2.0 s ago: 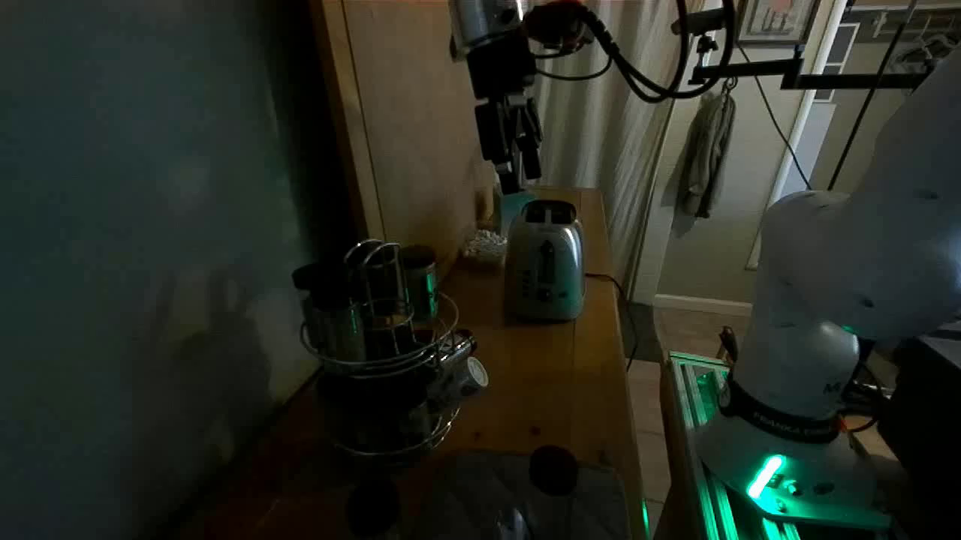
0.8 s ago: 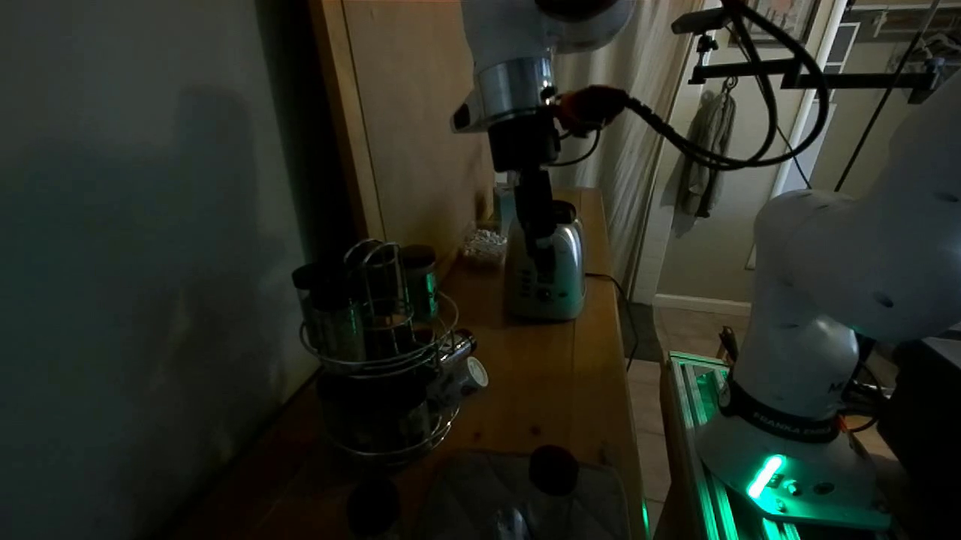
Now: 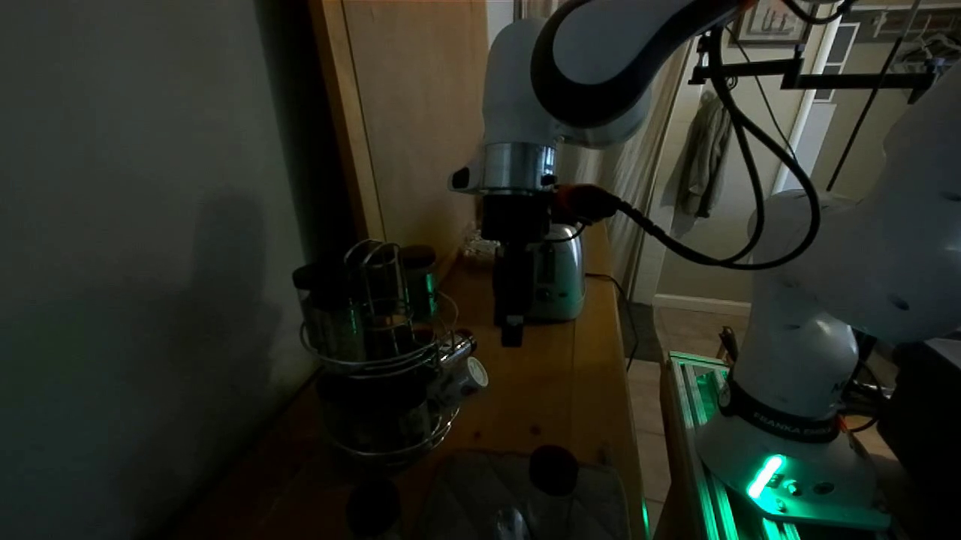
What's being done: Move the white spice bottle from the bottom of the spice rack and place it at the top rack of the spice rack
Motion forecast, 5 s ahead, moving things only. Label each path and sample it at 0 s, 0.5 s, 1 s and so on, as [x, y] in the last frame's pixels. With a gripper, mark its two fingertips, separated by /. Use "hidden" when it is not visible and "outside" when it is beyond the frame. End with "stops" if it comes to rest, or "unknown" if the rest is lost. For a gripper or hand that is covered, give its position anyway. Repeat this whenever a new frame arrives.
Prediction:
white spice bottle: [456, 386] [456, 386] [456, 386] [456, 386] [456, 386] [456, 386] [456, 385] [458, 371] [471, 357] [484, 337] [490, 300]
gripper: [503, 326]/[511, 346] [497, 328]/[503, 348] [488, 349]/[491, 370] [477, 355]/[476, 379] [467, 369]/[463, 392] [465, 375]/[461, 395] [463, 380]/[460, 394] [462, 363]/[461, 377] [479, 347]/[483, 362] [491, 322]/[498, 337] [492, 284]/[503, 301]

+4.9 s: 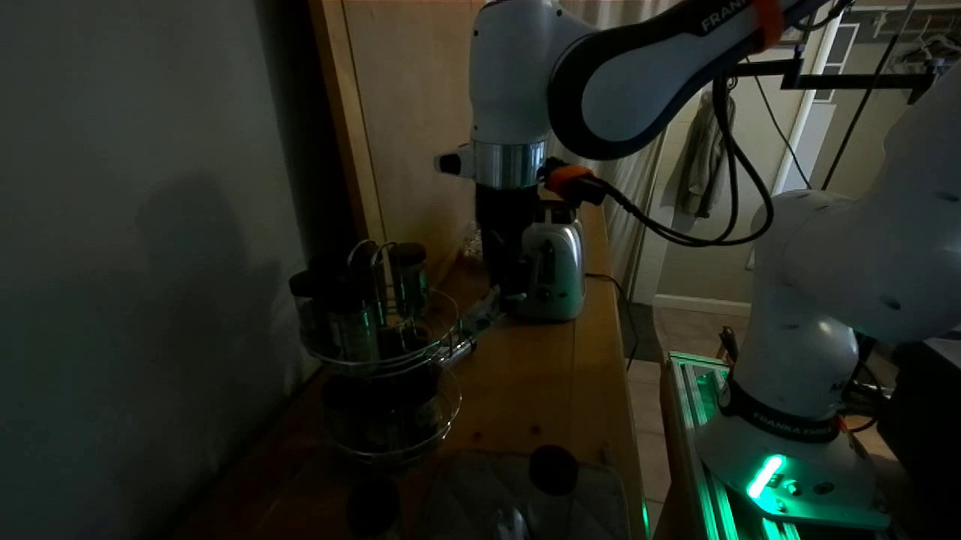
white spice bottle: [491, 309] [488, 279] [480, 278] [464, 259] [447, 241] [442, 232] [446, 234] [445, 241] [448, 248] [460, 248] [471, 249]
gripper: [496, 293]/[506, 309] [482, 268]/[497, 285] [478, 261]/[495, 277] [457, 236]/[481, 252] [434, 214]/[464, 224] [418, 216]/[451, 218] [424, 219]/[458, 217] [422, 227]/[456, 223] [424, 234]/[458, 229] [428, 232]/[462, 228] [449, 234]/[484, 230]

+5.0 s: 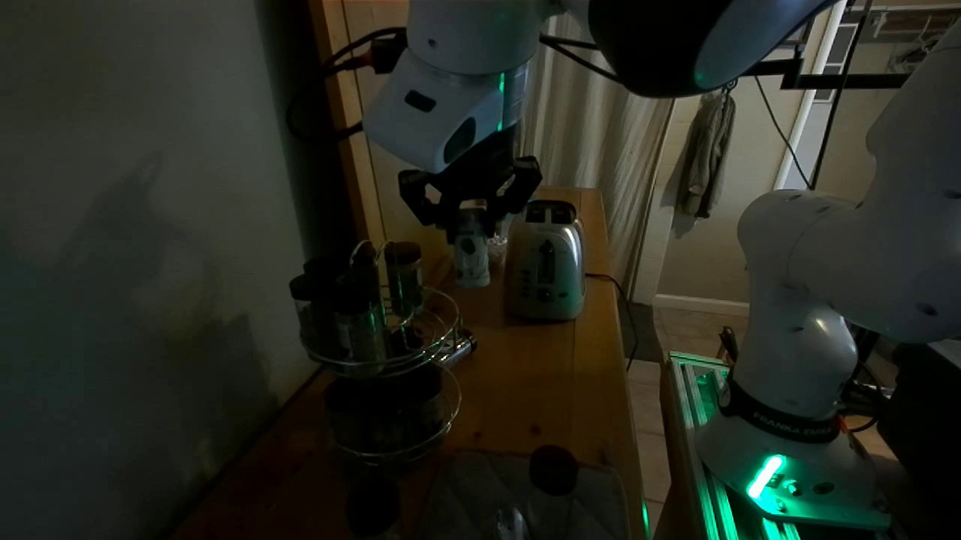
white spice bottle: [471, 249] [453, 255] [445, 254] [446, 256] [452, 260] [456, 262] [459, 263] [462, 264] [465, 269] [466, 272] [461, 254]
gripper: [449, 234]/[484, 230] [430, 239]/[466, 239] [423, 236]/[459, 238] [425, 238]/[461, 239] [433, 242]/[470, 243] [436, 247]/[472, 251] [436, 246]/[472, 252] [443, 246]/[479, 253] [453, 259]/[487, 268] [452, 256]/[486, 266] [445, 240]/[479, 251]

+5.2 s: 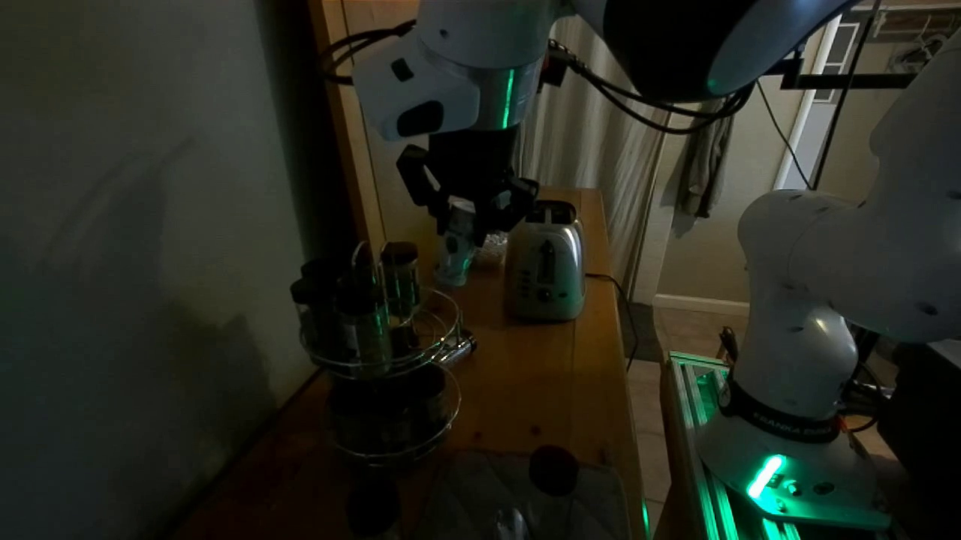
white spice bottle: [458, 243] [466, 253] [462, 262] [453, 269] [449, 276] [447, 285] stops
gripper: [442, 227]/[476, 238] [453, 239]/[488, 249] [452, 248]/[485, 260] [440, 246]/[472, 262] [437, 261]/[469, 276] [429, 259]/[474, 281] [419, 249]/[485, 282] [437, 223]/[499, 254] [461, 212]/[518, 237] [466, 218]/[520, 242] [461, 249]/[502, 269]

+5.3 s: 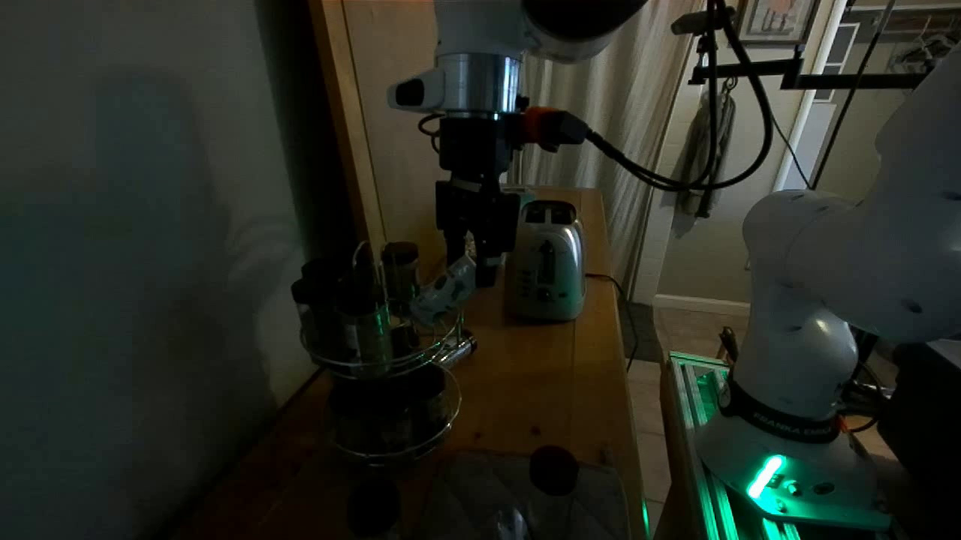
white spice bottle: [447, 289] [442, 286] [441, 282] [443, 278] [441, 277] [433, 272] [436, 268] [440, 266] [443, 266] [438, 277] [433, 289]
gripper: [456, 267]/[484, 284] [456, 274]/[473, 287] [451, 259]/[472, 275] [459, 250]/[484, 266] [443, 251]/[471, 266] [428, 244]/[461, 256] [428, 240]/[462, 248] [427, 240]/[462, 244] [432, 239]/[467, 243] [434, 246]/[470, 249] [426, 244]/[475, 250]

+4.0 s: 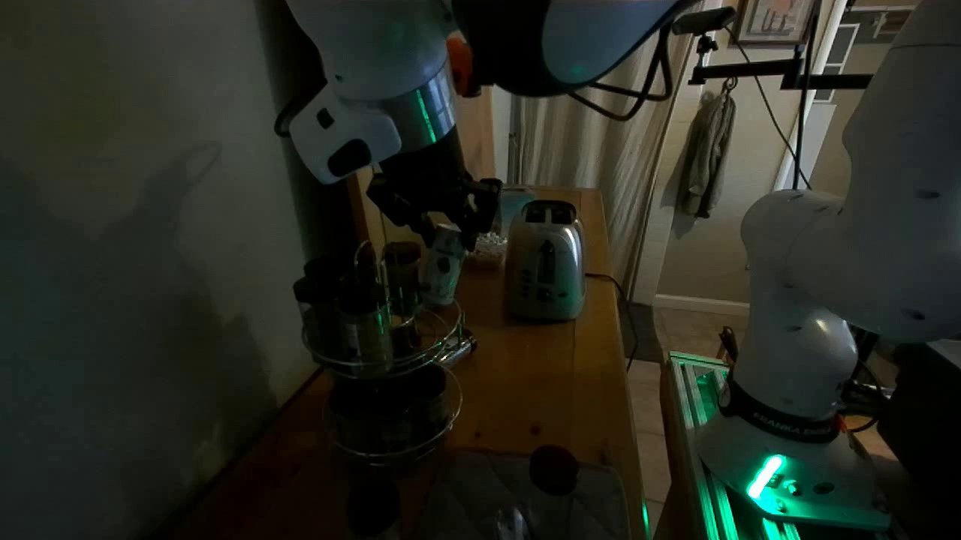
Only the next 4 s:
white spice bottle: [443, 266] [438, 277] [433, 289] stops
gripper: [432, 239]/[467, 243] [434, 246]/[470, 249] [426, 244]/[475, 250] [398, 260]/[468, 273] [395, 242]/[457, 263] [393, 228]/[450, 251] [396, 181]/[437, 209] [421, 150]/[442, 174] [454, 162]/[474, 180]

